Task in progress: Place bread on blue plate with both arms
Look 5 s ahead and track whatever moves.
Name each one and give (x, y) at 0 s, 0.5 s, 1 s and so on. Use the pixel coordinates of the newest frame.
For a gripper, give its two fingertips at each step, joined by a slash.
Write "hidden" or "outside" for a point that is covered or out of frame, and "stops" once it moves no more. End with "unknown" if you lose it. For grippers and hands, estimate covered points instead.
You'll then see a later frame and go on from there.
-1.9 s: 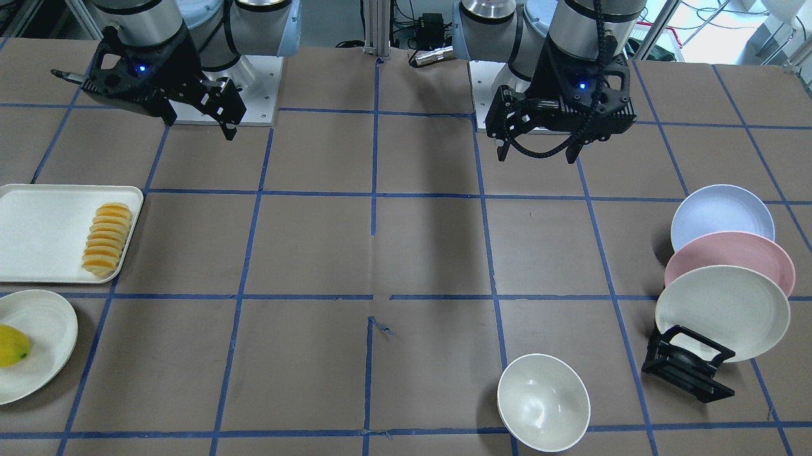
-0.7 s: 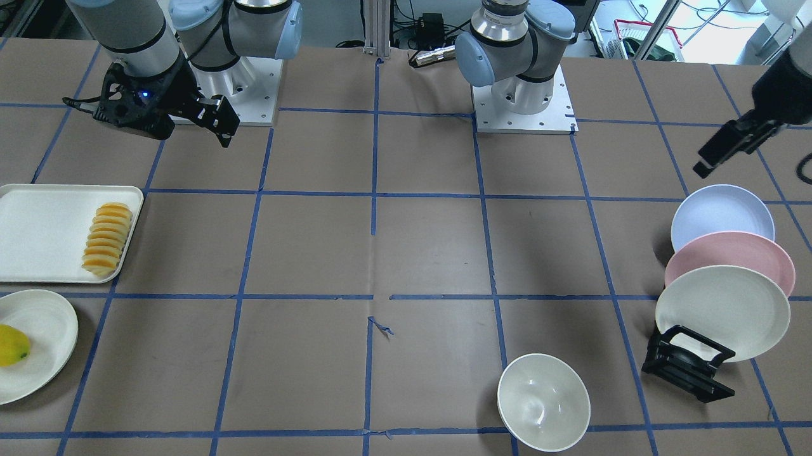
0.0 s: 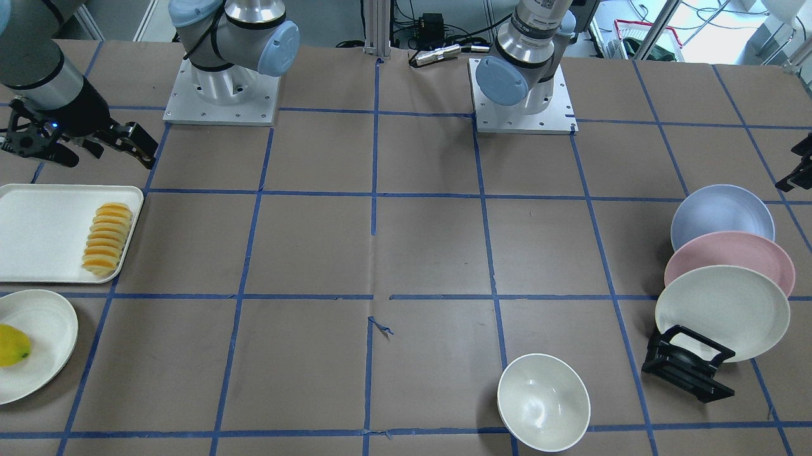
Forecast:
ridged bread loaf: (107, 238) (107, 238) (107, 238) (107, 238) (107, 238) (103, 237) (95, 231) (84, 220) (97, 219) (130, 227) (163, 235)
blue plate: (722, 225) (722, 225) (723, 226) (726, 228) (729, 229) (740, 228) (750, 221) (759, 206) (711, 198) (618, 197) (525, 196)
robot's left gripper: (796, 153)/(782, 186) (770, 170)/(758, 202) (761, 178)/(748, 211) (749, 196)/(742, 216) (746, 207)/(743, 214) (763, 206)/(762, 207) (771, 200)/(770, 201) (777, 189)/(776, 190) (798, 127)/(798, 128) (728, 117)/(727, 118) (587, 157)/(586, 157)
robot's right gripper: (154, 165)/(106, 154) (125, 189)/(79, 183) (118, 224)/(74, 219) (122, 232)/(79, 227) (124, 236)/(83, 232) (111, 235)/(102, 234) (95, 228)/(90, 227) (82, 218)/(78, 217) (86, 208)/(81, 208) (110, 207)/(106, 206) (169, 234)/(165, 234)

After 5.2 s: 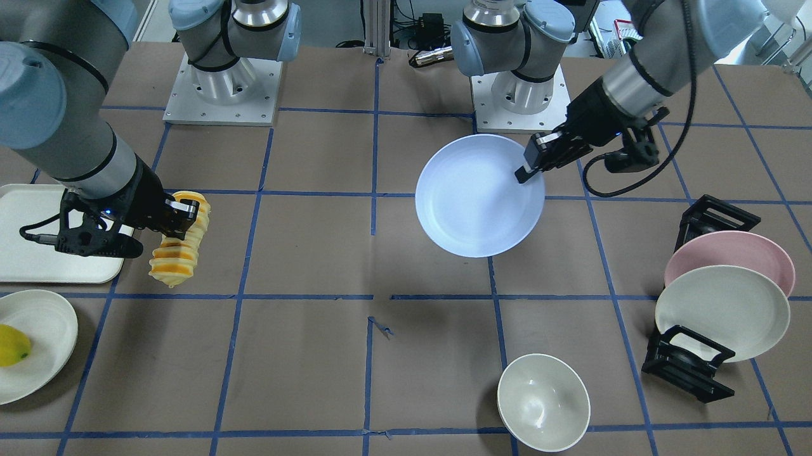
ridged bread loaf: (179, 238) (188, 240) (220, 247) (254, 253) (311, 266) (358, 275) stops
blue plate: (480, 195) (404, 228) (380, 252) (362, 274) stops
robot's left gripper: (520, 180)/(519, 180) (443, 216)/(443, 216) (419, 255)/(419, 255) (414, 262)/(401, 259) (462, 267)/(424, 262) (525, 223)/(478, 226) (566, 168)/(510, 175) (588, 164)/(523, 165) stops
robot's right gripper: (183, 234)/(178, 234) (192, 236)/(187, 236) (220, 239)/(215, 239) (255, 249)/(251, 249) (310, 259)/(306, 259) (355, 268)/(351, 268) (363, 264)/(358, 264) (375, 263)/(344, 262) (349, 258)/(301, 253) (268, 227)/(217, 220) (231, 153)/(175, 142)

